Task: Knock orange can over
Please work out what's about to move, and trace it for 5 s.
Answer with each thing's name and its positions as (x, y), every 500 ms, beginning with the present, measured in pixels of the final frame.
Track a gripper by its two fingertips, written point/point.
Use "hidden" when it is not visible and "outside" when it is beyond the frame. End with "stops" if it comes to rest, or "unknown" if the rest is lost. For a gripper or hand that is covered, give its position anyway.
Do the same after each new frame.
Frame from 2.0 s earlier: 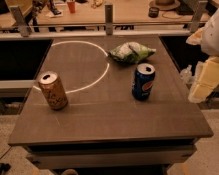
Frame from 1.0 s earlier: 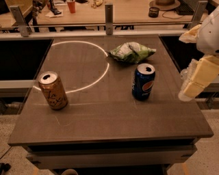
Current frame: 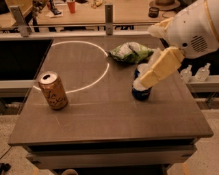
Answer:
robot gripper: (137, 86)/(150, 30) (116, 89)/(135, 37) (100, 95)/(124, 50) (96, 93)/(121, 49) (89, 104)/(117, 59) (79, 118)/(111, 71) (71, 126)/(104, 79) (64, 123)/(98, 78) (58, 121)/(93, 78) (51, 119)/(86, 77) (43, 117)/(79, 75)

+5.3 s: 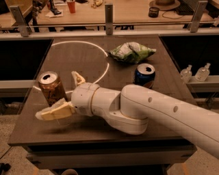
orange LaCroix can: (53, 91) (53, 91) (50, 92) (48, 94) (48, 89) (47, 77) (49, 58) (51, 50) (55, 55) (58, 65) (59, 72)
robot gripper: (38, 116)/(74, 73) (33, 112)/(64, 74) (34, 100)/(51, 78) (34, 99)/(50, 80) (34, 93)/(49, 75) (33, 81)/(49, 64) (35, 64)/(50, 44) (43, 62)/(50, 34) (55, 70)/(50, 41) (65, 81)/(49, 55) (66, 86)/(47, 62)

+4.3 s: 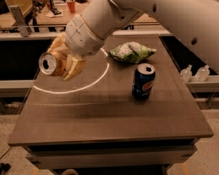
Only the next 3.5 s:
orange LaCroix can: (58, 63) (59, 70) (60, 77) (62, 83) (66, 88) (69, 94) (72, 99) (74, 101)
robot gripper: (64, 79)/(49, 52) (65, 85)/(48, 60) (66, 90)/(47, 67) (68, 95)/(48, 75) (74, 100)/(52, 82) (78, 105)/(57, 90) (80, 109)/(60, 96) (82, 111)/(62, 98)

